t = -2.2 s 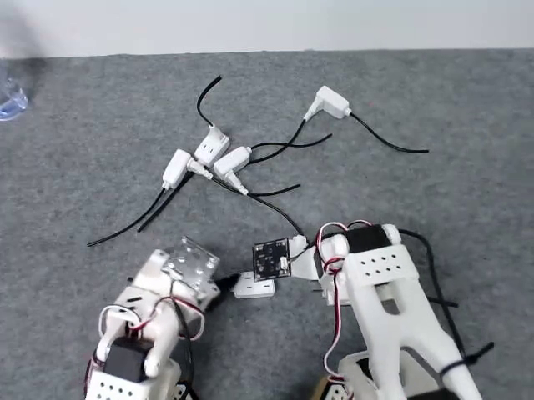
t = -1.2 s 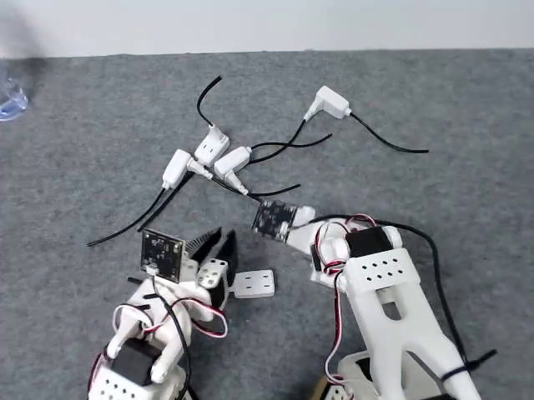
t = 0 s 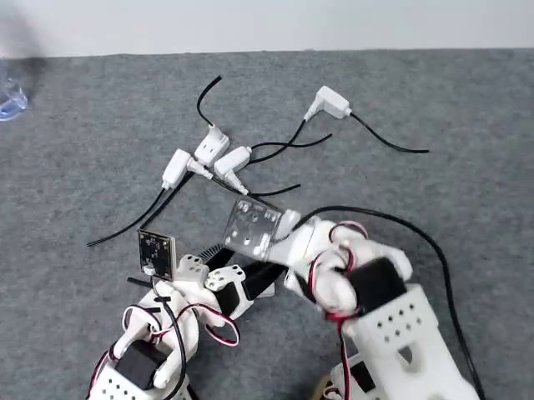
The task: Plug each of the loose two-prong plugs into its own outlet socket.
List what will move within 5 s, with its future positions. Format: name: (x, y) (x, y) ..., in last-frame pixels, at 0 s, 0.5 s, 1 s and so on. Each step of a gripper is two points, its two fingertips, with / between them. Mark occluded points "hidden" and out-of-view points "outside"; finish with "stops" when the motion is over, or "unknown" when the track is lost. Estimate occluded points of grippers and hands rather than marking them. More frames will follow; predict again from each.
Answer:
right gripper: (294, 285)/(301, 268) (296, 294)/(303, 277) (305, 293)/(313, 276) (313, 292)/(322, 276) (311, 294)/(320, 278) (301, 296)/(311, 280) (302, 293)/(311, 277) stops

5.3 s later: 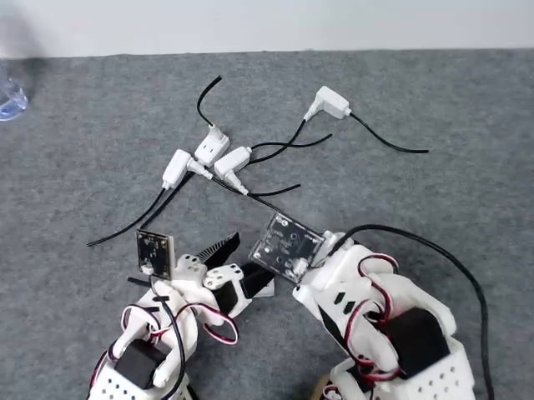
white two-prong plug with black cord: hidden hidden hidden hidden hidden (259, 273) (252, 268) (281, 254) (320, 254) (347, 267) (349, 267)
left gripper: (239, 233)/(284, 258) (221, 233)/(266, 250) (146, 226)/(192, 209) (114, 250)/(160, 225) stops
right gripper: (302, 291)/(312, 275) (303, 295)/(313, 279) (298, 284)/(308, 267) (270, 259)/(278, 243) (264, 268)/(273, 252) (258, 277)/(268, 262) (249, 276)/(259, 260) (280, 262)/(288, 245) (319, 262)/(325, 245) (345, 275)/(351, 258) (348, 275)/(354, 257)

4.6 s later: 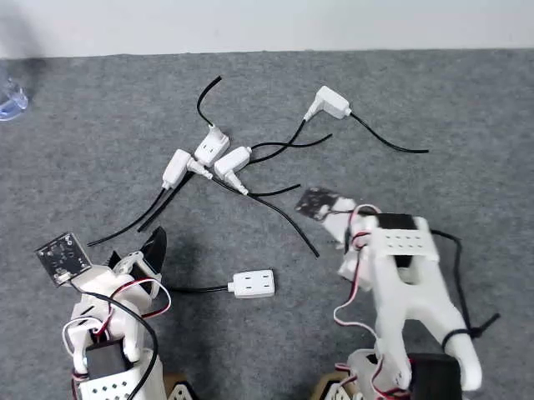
white two-prong plug with black cord: (352, 269) (348, 266) (349, 238) (351, 225) (351, 225) (349, 226) (340, 228) (321, 237) (297, 247) (272, 258) hidden
left gripper: (114, 250)/(160, 225) (114, 250)/(160, 225) (114, 250)/(160, 225) (114, 250)/(160, 225) (114, 250)/(160, 225) (114, 250)/(160, 225) (126, 244)/(173, 223) (157, 228)/(206, 217) (181, 225)/(230, 224) (203, 225)/(251, 233) (202, 226)/(249, 231)
right gripper: (350, 277)/(356, 260) (347, 274)/(353, 257) (348, 247)/(353, 229) (350, 233)/(355, 215) (350, 234)/(355, 216) (349, 234)/(354, 216) (340, 236)/(344, 219) (321, 246)/(324, 227) (296, 256)/(300, 238) (270, 267)/(275, 249) (266, 262)/(272, 244)

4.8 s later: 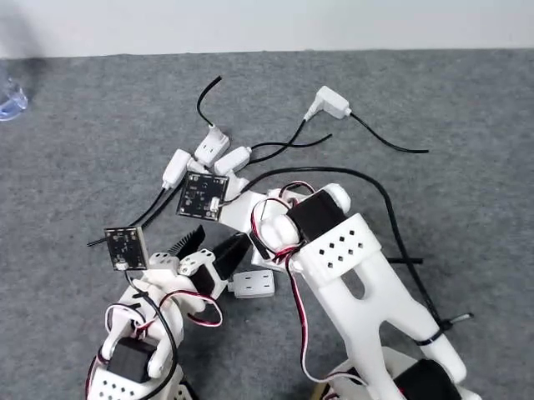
white two-prong plug with black cord: hidden hidden hidden hidden (263, 263) hidden hidden (269, 282) (267, 280) stops
left gripper: (202, 225)/(249, 233) (202, 227)/(249, 228) (201, 227)/(248, 227) (179, 226)/(226, 221) (141, 227)/(185, 218) (117, 255)/(164, 232) stops
right gripper: (266, 263)/(271, 246) (267, 259)/(272, 242) (267, 258)/(272, 240) (264, 260)/(269, 243) (261, 272)/(266, 254) (274, 291)/(272, 273) (272, 291)/(269, 273) (271, 290)/(267, 272) (270, 288)/(265, 270) stops

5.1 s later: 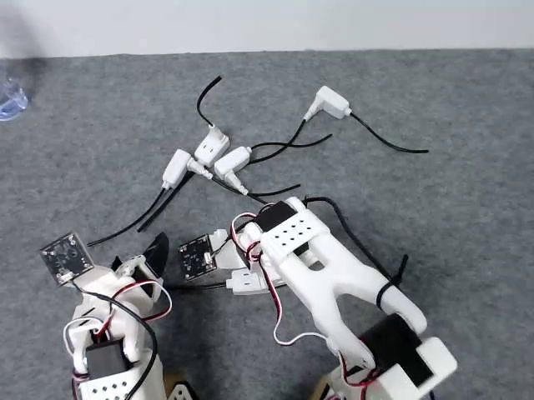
white outlet socket with black cord: (250, 281) (249, 278) (244, 276) (244, 276) (244, 276) (244, 276) hidden hidden (242, 274) (240, 276) hidden
white two-prong plug with black cord: (265, 277) (264, 274) (259, 270) hidden (259, 270) (259, 270) hidden hidden (257, 267) (255, 268) hidden
left gripper: (117, 255)/(164, 232) (117, 255)/(164, 232) (117, 255)/(164, 232) (117, 257)/(165, 235) (126, 263)/(173, 252) (162, 264)/(194, 270) (200, 267)/(219, 292) (238, 271)/(244, 315) (240, 260)/(248, 293) (238, 262)/(240, 290) (265, 143)/(277, 157)
right gripper: (268, 285)/(264, 267) (266, 284)/(261, 264) (259, 290)/(253, 243) (292, 279)/(289, 196) (378, 247)/(439, 198) (380, 260)/(437, 245) (377, 261)/(436, 245) (374, 262)/(435, 244) (380, 262)/(443, 246) (381, 260)/(446, 240) (381, 260)/(446, 240)

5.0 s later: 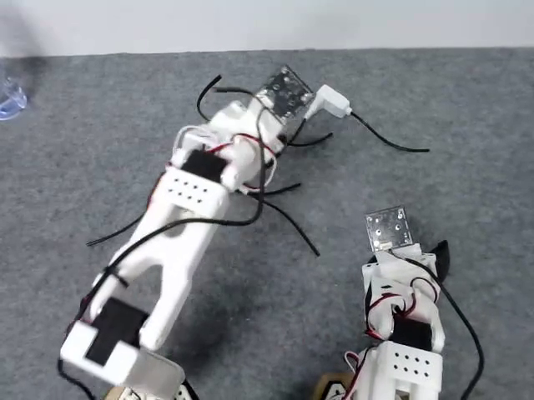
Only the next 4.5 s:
white outlet socket with black cord: hidden (318, 170) (334, 151) stops
white two-prong plug with black cord: hidden (333, 157) (353, 146) stops
left gripper: (265, 143)/(277, 157) (284, 129)/(326, 148) (275, 182)/(313, 225) (140, 225)/(190, 238) (122, 252)/(163, 258) (133, 274)/(161, 279) (141, 283)/(161, 285) (135, 273)/(163, 271) (139, 271)/(172, 267) (155, 274)/(187, 272)
right gripper: (381, 260)/(446, 240) (371, 263)/(434, 240) (370, 263)/(432, 238) (368, 263)/(428, 240) (365, 264)/(423, 239) (362, 265)/(418, 239) (358, 266)/(413, 240) (345, 272)/(397, 241) (338, 280)/(389, 249) (339, 288)/(389, 261)

